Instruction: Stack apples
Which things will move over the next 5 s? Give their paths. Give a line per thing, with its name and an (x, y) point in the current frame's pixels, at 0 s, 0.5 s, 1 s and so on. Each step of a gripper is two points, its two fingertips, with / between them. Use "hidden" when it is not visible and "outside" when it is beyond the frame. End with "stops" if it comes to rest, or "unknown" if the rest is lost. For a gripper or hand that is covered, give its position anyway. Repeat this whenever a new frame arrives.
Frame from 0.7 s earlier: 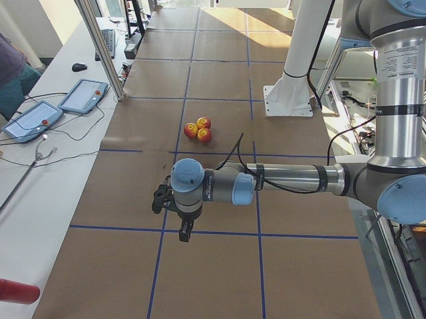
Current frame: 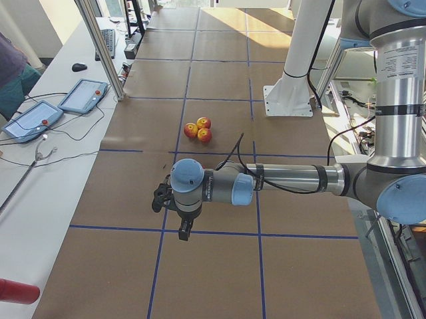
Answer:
red-yellow apple: hidden (198, 172) (198, 172) (198, 172) (198, 172) (198, 172) (198, 172) (198, 167) (199, 154) (200, 141) (200, 122)
black gripper: (183, 240)/(184, 233) (180, 210)/(182, 204) (182, 189)/(184, 182) (188, 179)/(190, 172) (195, 176)/(197, 169) (197, 179)/(198, 171) (198, 181)/(199, 172) (199, 177)/(199, 168) (199, 163)/(200, 154) (200, 149)/(200, 141) (201, 130)/(201, 123)

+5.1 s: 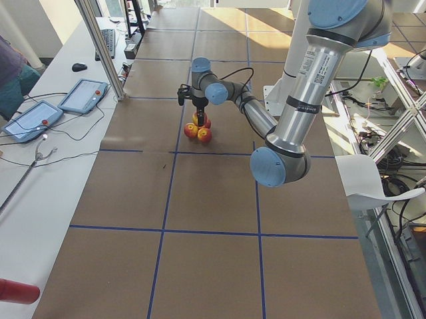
black gripper: (201, 126)/(201, 120) (204, 127)/(204, 121) (205, 127)/(205, 120) (203, 127)/(203, 120) (201, 127)/(201, 121) (200, 128)/(200, 121) (200, 129)/(200, 122) (193, 137)/(193, 130) (183, 149)/(183, 143) (174, 160)/(173, 155) (177, 190)/(178, 186)

